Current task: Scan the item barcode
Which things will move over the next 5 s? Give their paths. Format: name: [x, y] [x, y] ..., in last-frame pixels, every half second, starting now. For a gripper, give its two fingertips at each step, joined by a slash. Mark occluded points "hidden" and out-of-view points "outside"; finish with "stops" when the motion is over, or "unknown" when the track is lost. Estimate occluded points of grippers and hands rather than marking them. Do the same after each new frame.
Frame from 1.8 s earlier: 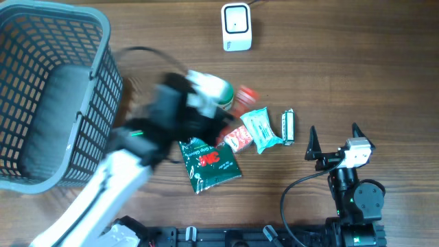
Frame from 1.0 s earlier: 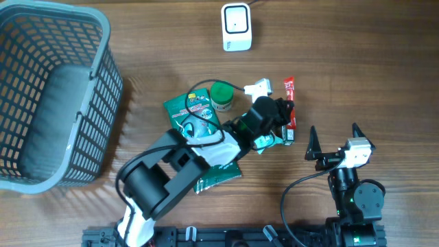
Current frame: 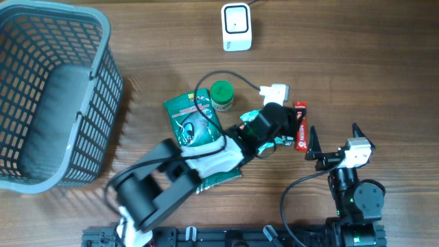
robot's left gripper: [293, 110]/[305, 112] [183, 2]/[241, 15] [132, 7]/[171, 24] [2, 64]/[80, 62] outside/[70, 220] outside/[87, 239] [68, 166]/[131, 176] [111, 135]/[154, 145] [117, 140]/[157, 148] [123, 150]/[161, 158] [123, 151]/[161, 159]
robot's right gripper: [314, 127]/[352, 123] [314, 127]/[353, 123] [314, 127]/[353, 123] [314, 125]/[342, 126] [294, 133]/[310, 134] [280, 137]/[295, 141] [281, 142]/[297, 147] [252, 140]/[266, 156] [240, 137]/[248, 152] [241, 136]/[246, 146] [242, 146]/[245, 150]

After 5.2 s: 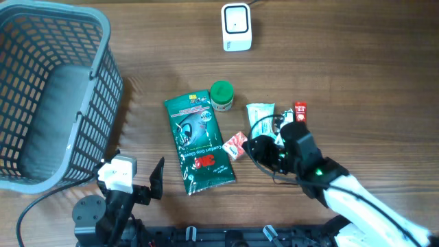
small pink packet: [237, 145] [237, 145] hidden [232, 143] hidden hidden [220, 122] [222, 79] [223, 36] [226, 14] [233, 19]
robot's right gripper: [244, 145]/[253, 150] [239, 154]/[267, 149] [232, 160]/[258, 146] [227, 157]/[244, 144] [230, 146]/[231, 145] [202, 153]/[202, 150] [227, 140]/[226, 138] [221, 83]/[221, 85] [216, 11]/[215, 14] [231, 7]/[230, 9] [232, 15]/[231, 17]

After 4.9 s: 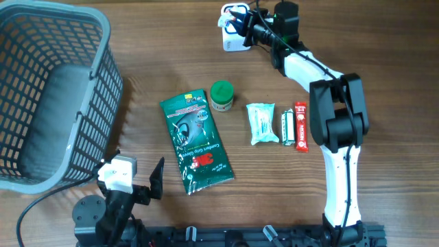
small pink packet: [227, 19] [257, 20] hidden hidden hidden hidden hidden hidden hidden hidden hidden
light teal wipes pack: [262, 123] [262, 123] [262, 123] [262, 123] [262, 123] [262, 123] [262, 123] [264, 126] [238, 133] [210, 126] [204, 121]
robot's right gripper: [230, 15]/[229, 17] [258, 17]/[258, 19] outside outside [308, 67]/[335, 89] [247, 117]/[281, 110] [239, 125]/[267, 114] [263, 128]/[270, 125] [235, 139]/[238, 138] [210, 129]/[209, 128] [206, 124]/[205, 122]

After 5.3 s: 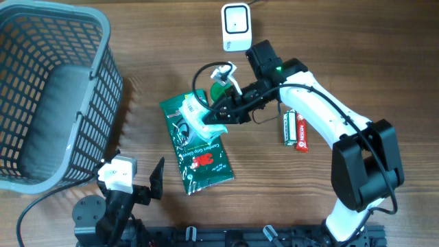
light teal wipes pack: [202, 119] [254, 108] hidden hidden hidden [427, 73] [433, 86] [438, 95] hidden [438, 95] [438, 95]
robot's right gripper: [205, 121]/[204, 119] [254, 104]/[257, 103] [247, 44]/[250, 42] [249, 32]/[251, 30] [251, 36]/[254, 33] [380, 29]/[385, 28] outside [430, 31]/outside [323, 64]/[362, 74] [285, 127]/[329, 132] [241, 121]/[274, 128]

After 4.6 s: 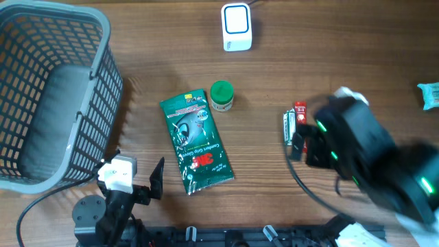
green-lidded jar: [222, 95] [222, 95] [222, 95] [222, 95] [222, 95] [220, 96] [225, 104] [233, 108] [240, 105] hidden hidden
robot's right gripper: [294, 135]/[339, 142] [225, 107]/[258, 115] [207, 66]/[239, 77] [209, 78]/[239, 88] [205, 91]/[234, 100] [205, 93]/[233, 103] [208, 97]/[227, 105] [227, 113]/[246, 119] [222, 105]/[243, 103] [225, 38]/[251, 33] outside

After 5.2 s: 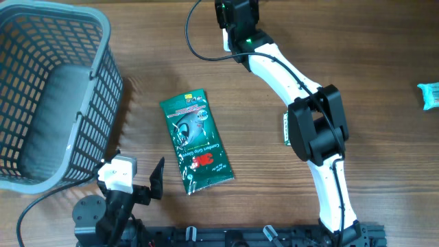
green-lidded jar: hidden hidden hidden [411, 75] [419, 77] stops
small green and white box: [290, 128] [290, 128] [290, 128] [290, 128] [290, 128] [290, 128] [290, 128] [290, 128] [286, 129] [282, 131] [278, 133]
robot's right gripper: outside [224, 9]/[245, 4] [343, 48]/[366, 54] [403, 73]/[420, 86] [435, 47]/outside [316, 54]/[342, 72] [262, 105]/[296, 103] [275, 126]/[307, 126] [268, 123]/[292, 124] [273, 126]/[285, 128] [257, 121]/[274, 144]

